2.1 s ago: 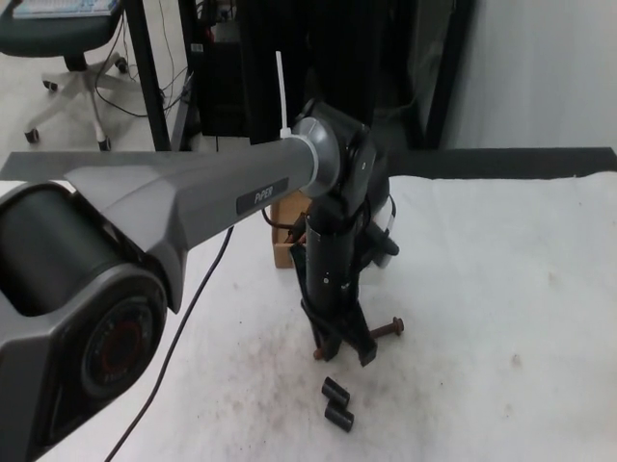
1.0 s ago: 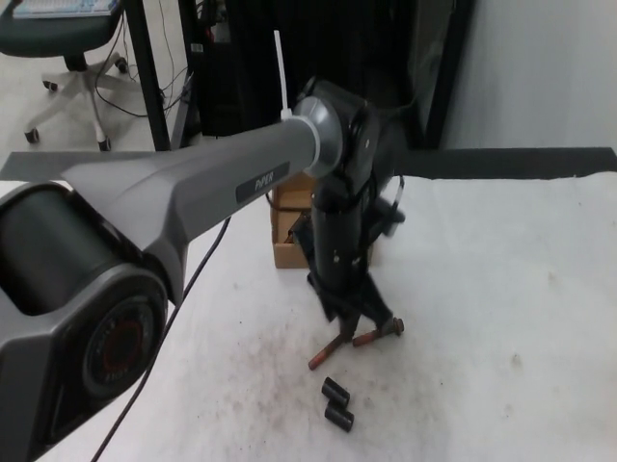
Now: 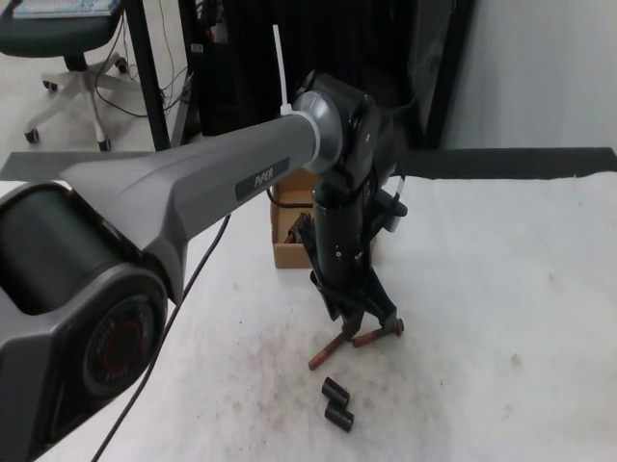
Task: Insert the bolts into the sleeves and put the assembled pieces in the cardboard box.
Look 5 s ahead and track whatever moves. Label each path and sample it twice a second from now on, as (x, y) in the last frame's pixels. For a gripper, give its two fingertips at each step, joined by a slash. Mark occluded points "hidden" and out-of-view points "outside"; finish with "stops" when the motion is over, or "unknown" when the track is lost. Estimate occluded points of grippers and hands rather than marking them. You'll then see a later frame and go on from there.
rusty flange bolt: (331, 349) (331, 349) (331, 349) (329, 346) (301, 261) (239, 68) (186, 194) (154, 271) (154, 272) stops
left gripper: (350, 337)/(334, 320) (347, 350)/(331, 334) (345, 362)/(329, 348) (336, 352)/(328, 344) (307, 261)/(298, 254) (246, 61)/(233, 53) (197, 195)/(184, 175) (167, 275)/(154, 249) (167, 276)/(154, 250) (167, 279)/(155, 253) (169, 283)/(156, 257)
right gripper: outside outside outside outside outside (500, 187)/(498, 163) (406, 253)/(401, 231) (341, 314)/(336, 292) (320, 366)/(322, 345) (319, 388)/(321, 365) (331, 389)/(329, 365)

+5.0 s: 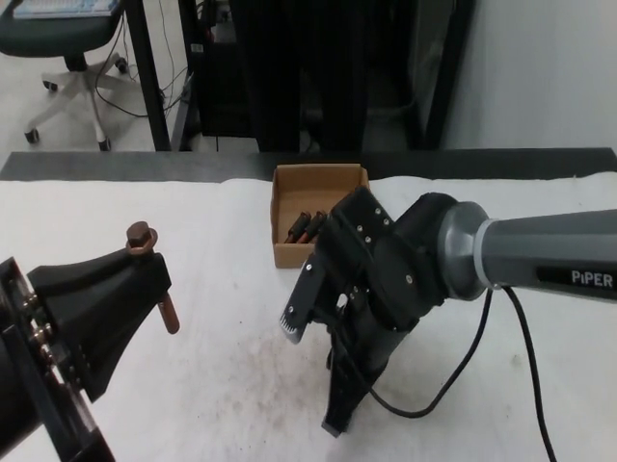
right gripper: (331, 389)/(329, 365) (310, 296)/(313, 274) (317, 337)/(314, 314) (334, 353)/(333, 329) (345, 351)/(343, 326) (344, 352)/(342, 327) (345, 361)/(341, 336) (346, 366)/(342, 342) (344, 360)/(340, 337) (344, 353)/(341, 333) (345, 355)/(341, 338)

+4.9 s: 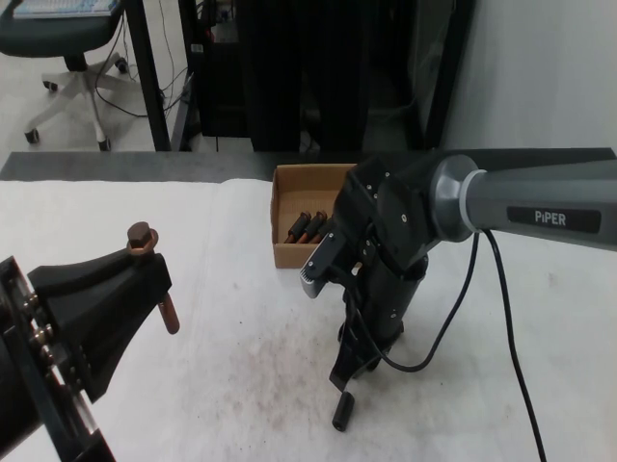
rusty flange bolt: (155, 276) (155, 276) (155, 276) hidden hidden hidden (287, 2) (287, 10) (286, 21) (285, 32) (287, 36)
black cylindrical sleeve: hidden hidden hidden hidden (329, 260) (309, 193) (290, 125) (288, 113) (290, 114) (292, 115) (292, 102)
left gripper: (169, 283)/(156, 257) (169, 283)/(156, 257) (169, 283)/(156, 257) outside outside outside (287, 0)/(276, 0) (289, 5)/(277, 0) (291, 10)/(279, 0) (293, 16)/(281, 0) (294, 21)/(283, 1)
right gripper: (345, 356)/(340, 338) (346, 351)/(343, 336) (342, 338)/(342, 321) (333, 309)/(338, 287) (321, 272)/(331, 246) (298, 205)/(313, 178) (276, 139)/(295, 109) (273, 125)/(293, 96) (275, 125)/(295, 96) (277, 125)/(297, 97) (277, 112)/(298, 85)

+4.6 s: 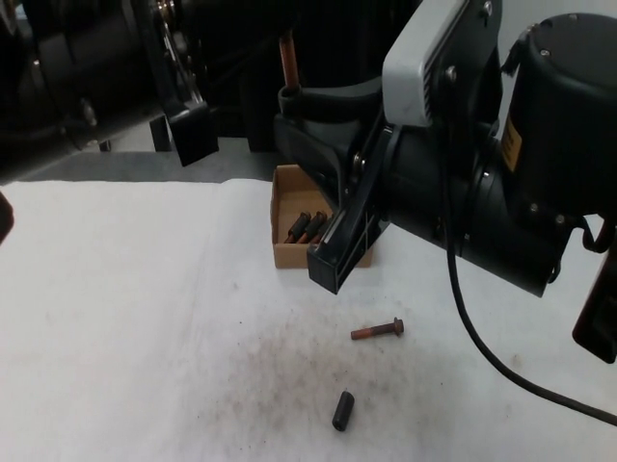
rusty flange bolt: (285, 34) (287, 37) (288, 39) (294, 44) (307, 52) (328, 68) (350, 84) (366, 108) (335, 159) hidden hidden
black cylindrical sleeve: (292, 115) (293, 99) (293, 83) (299, 77) (310, 73) (330, 74) (349, 75) (366, 103) (335, 154) hidden hidden
left gripper: (293, 17)/(281, 0) (295, 22)/(284, 1) (296, 26)/(286, 2) (302, 31)/(292, 6) (302, 32)/(290, 6) (292, 26)/(274, 3) (281, 19)/(258, 0) (233, 101)/(221, 86) (216, 168)/(212, 145) (229, 185)/(225, 161) (250, 212)/(248, 188)
right gripper: (278, 125)/(298, 97) (277, 109)/(298, 82) (277, 93)/(298, 67) (283, 87)/(305, 62) (295, 83)/(317, 58) (314, 80)/(335, 57) (334, 77)/(353, 56) (356, 106)/(370, 95) (328, 156)/(340, 146) (328, 168)/(340, 158) (345, 157)/(358, 144)

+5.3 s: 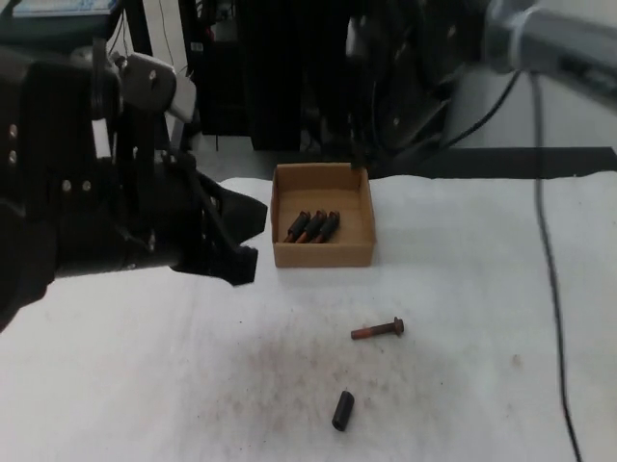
rusty flange bolt: (379, 330) (379, 330) (379, 330) (379, 330) (379, 330) (378, 329) (378, 328) (378, 328) (376, 326) (371, 319) (333, 187)
left gripper: (263, 228)/(261, 204) (289, 286)/(293, 263) (327, 284)/(338, 266) (361, 316)/(369, 297) (370, 341)/(376, 320) (369, 342)/(374, 321) (370, 341)/(375, 320) (373, 340)/(376, 323) (373, 334)/(374, 321) (372, 325)/(372, 313) (340, 186)/(332, 176)
right gripper: (356, 151)/(368, 136) (411, 163)/(417, 141) (553, 268)/(555, 236) outside outside outside outside outside outside outside (610, 343)/(610, 309)

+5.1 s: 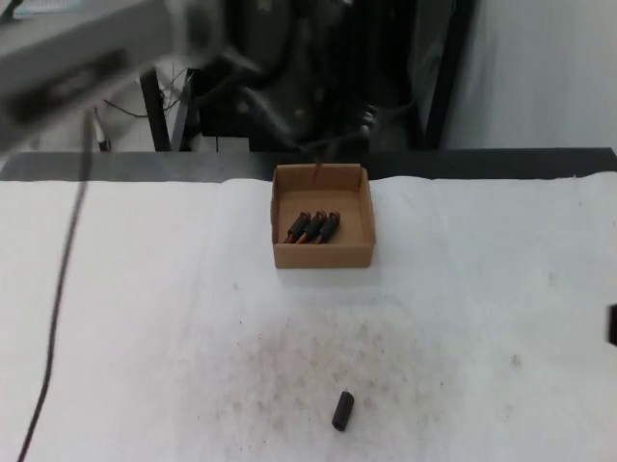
rusty flange bolt: (324, 154) (260, 245) (149, 180) (139, 179) (153, 180) (174, 188) (178, 193) (179, 194) (179, 197) (180, 200) (180, 203)
black cylindrical sleeve: (343, 411) (343, 411) (343, 411) (343, 411) (343, 411) (343, 411) (343, 411) (341, 413) (344, 414) (353, 414) (362, 415)
left gripper: (332, 151)/(322, 142) (268, 234)/(261, 214) (159, 170)/(147, 146) (149, 168)/(136, 144) (165, 169)/(150, 143) (187, 178)/(172, 151) (192, 183)/(177, 156) (192, 184)/(177, 157) (193, 186)/(178, 159) (194, 189)/(179, 163) (194, 192)/(180, 166)
right gripper: (610, 343)/(610, 309) (478, 361)/(474, 336) (369, 411)/(345, 392) (370, 400)/(347, 386) (340, 388)/(322, 369) (368, 434)/(346, 418) (362, 414)/(342, 397) (353, 425)/(334, 411) (354, 429)/(333, 416) (371, 420)/(344, 410) (388, 411)/(356, 404)

